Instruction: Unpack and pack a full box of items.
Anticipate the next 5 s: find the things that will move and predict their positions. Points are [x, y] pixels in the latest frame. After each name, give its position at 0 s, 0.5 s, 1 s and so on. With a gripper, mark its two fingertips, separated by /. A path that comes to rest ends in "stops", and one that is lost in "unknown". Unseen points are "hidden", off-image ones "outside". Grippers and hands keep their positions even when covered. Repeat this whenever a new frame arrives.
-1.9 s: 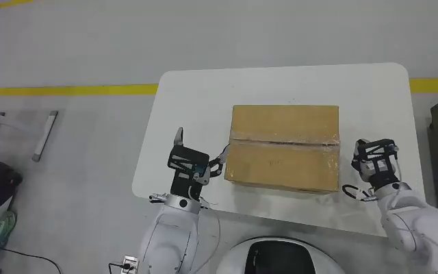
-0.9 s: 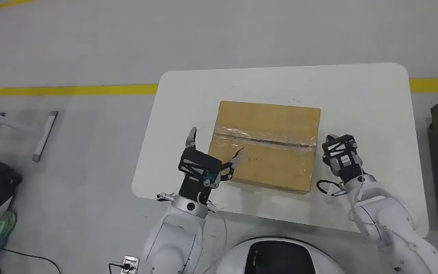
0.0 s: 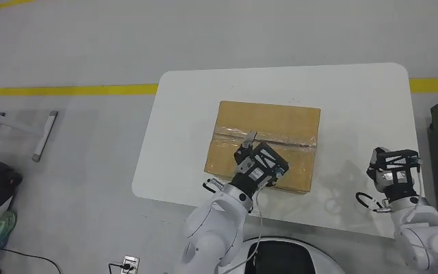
clear packing tape strip: [265, 139] [265, 139] [264, 138] [251, 125] [207, 103] [176, 110] [174, 117] [173, 122] [170, 125] [173, 127] [183, 136]
robot's left gripper: [247, 130]/[288, 166] [265, 127]/[296, 165] [270, 125]/[293, 153] [275, 125]/[276, 126] [197, 89]/[198, 89] [150, 101]/[150, 101] [121, 111]/[159, 112] [98, 118]/[151, 117] [85, 123]/[141, 120] [85, 122]/[142, 117] [82, 116]/[144, 117]
robot's right gripper: [373, 150]/[373, 149] [371, 151]/[372, 150] [372, 154]/[373, 154] [366, 155]/[366, 155] [364, 154]/[365, 153] [358, 153]/[359, 153] [357, 153]/[358, 153] [355, 154]/[356, 154] [352, 154]/[352, 154] stops

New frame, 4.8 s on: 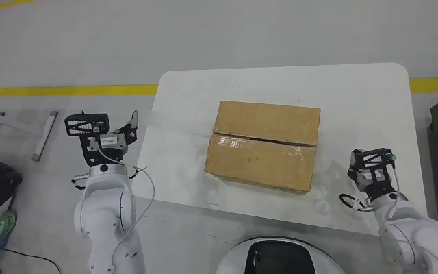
brown cardboard box: [264, 146] [264, 146] [264, 146] [267, 145] [281, 142] [292, 148] [297, 154] [296, 153] [296, 153] [296, 151] [296, 142]
clear packing tape strip: [176, 125] [191, 145] [192, 144] [194, 145] [206, 151] [213, 152] [218, 156] stops
robot's left gripper: [79, 116]/[140, 114] [125, 121]/[179, 131] [154, 132]/[196, 145] [184, 141]/[212, 154] [193, 139]/[231, 160] [205, 139]/[242, 162] [192, 134]/[233, 157] [203, 120]/[251, 147] [274, 123]/[305, 164] [261, 107]/[290, 142] [265, 65]/[297, 103]
robot's right gripper: [351, 152]/[351, 152] [352, 154]/[352, 154] [352, 156]/[353, 156] [348, 155]/[348, 155] [340, 152]/[340, 152] [337, 162]/[338, 162] [348, 170]/[362, 165] [369, 162]/[387, 159] [374, 163]/[393, 160] stops

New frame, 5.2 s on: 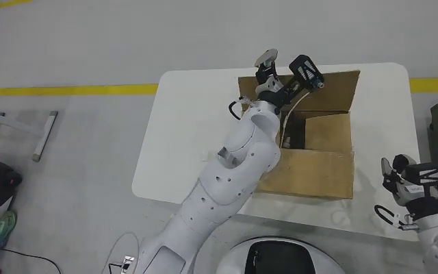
robot's left gripper: [265, 49]/[296, 88] [267, 57]/[292, 93] [259, 58]/[299, 91] [217, 103]/[264, 135] [199, 122]/[248, 148] [199, 122]/[249, 148] [199, 122]/[249, 148] [199, 122]/[249, 148] [199, 122]/[249, 148] [201, 122]/[250, 148] [210, 110]/[261, 139]
robot's right gripper: [378, 160]/[397, 157] [382, 162]/[402, 159] [402, 148]/[403, 148] [380, 160]/[381, 159] [365, 151]/[366, 150] [340, 157]/[351, 146] [336, 161]/[345, 150] [335, 169]/[335, 168] [340, 170]/[340, 169] [338, 178]/[338, 178] [337, 183]/[337, 182]

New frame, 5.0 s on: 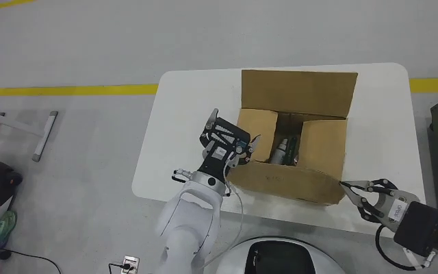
brown cardboard box: [292, 138] [292, 134] [293, 135] [293, 142] [293, 148] [293, 149] [292, 151] [290, 151] [288, 152] [286, 152] [282, 153]
robot's left gripper: [210, 110]/[261, 139] [221, 116]/[261, 151] [232, 127]/[269, 167] [237, 139]/[273, 183] [218, 137]/[260, 176] [250, 142]/[287, 183] [250, 137]/[282, 170] [242, 134]/[266, 154] [212, 120]/[253, 148] [180, 106]/[224, 132] [162, 101]/[205, 123]
robot's right gripper: [337, 183]/[337, 182] [343, 184]/[343, 184] [356, 195]/[385, 149] [334, 176]/[337, 170] [313, 204]/[313, 203] [379, 145]/[379, 145] [368, 155]/[368, 154] [362, 153]/[363, 152] [368, 143]/[368, 143] [342, 148]/[343, 148] [329, 150]/[329, 149]

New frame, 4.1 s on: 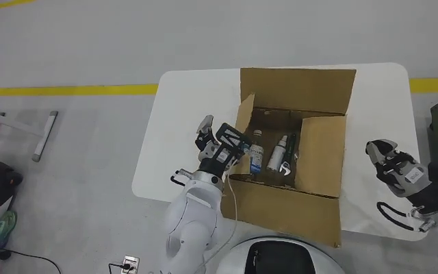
brown cardboard box: [288, 152] [285, 153] [282, 153] [279, 153] [279, 153] [279, 153] [274, 149] [269, 148] stops
clear bottle with blue and white label: [255, 155] [253, 155] [252, 154] [251, 153] [251, 153] [251, 153] [248, 154] [242, 154] stops
small white spray bottle: [277, 154] [276, 154] [276, 154] [275, 153] [275, 153] [274, 153] [271, 152] [267, 151] stops
green-handled adjustable wrench: [288, 155] [288, 155] [287, 155] [287, 155] [287, 155] [286, 154] [281, 153] [277, 152] stops
robot's left gripper: [203, 116]/[245, 144] [174, 104]/[219, 129] [163, 103]/[205, 126] [162, 112]/[201, 132] [163, 109]/[207, 130] [178, 107]/[226, 135] [235, 129]/[274, 167] [261, 140]/[303, 176] [272, 145]/[313, 169] [272, 147]/[313, 167] [276, 153]/[309, 155]
robot's right gripper: [365, 143]/[366, 143] [338, 149]/[338, 149] [328, 150]/[328, 149] [325, 151]/[326, 151] [357, 140]/[357, 140] [364, 141]/[365, 141] [327, 132]/[327, 132] [339, 130]/[339, 130] [364, 147]/[365, 147] [363, 157]/[363, 157] [359, 160]/[359, 160]

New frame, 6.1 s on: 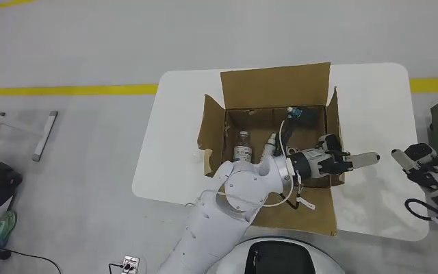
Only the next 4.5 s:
brown cardboard box: [273, 147] [281, 147] [281, 147] [281, 147] [282, 147] [282, 147] [279, 147] [277, 148] stops
robot's left gripper: [335, 143]/[381, 160] [348, 157]/[399, 180] [340, 155]/[390, 176] [314, 137]/[361, 161] [244, 132]/[285, 151] [232, 137]/[271, 152] [228, 139]/[267, 155] [225, 145]/[262, 159] [227, 145]/[264, 160] [228, 142]/[267, 157]
robot's right gripper: [392, 154]/[411, 147] [417, 146]/[423, 144] [376, 147]/[383, 144] [369, 145]/[369, 145] [372, 145]/[372, 145] [372, 144]/[372, 144] [374, 143]/[374, 143] [378, 143]/[378, 143] [377, 143]/[377, 143] [379, 143]/[383, 139]

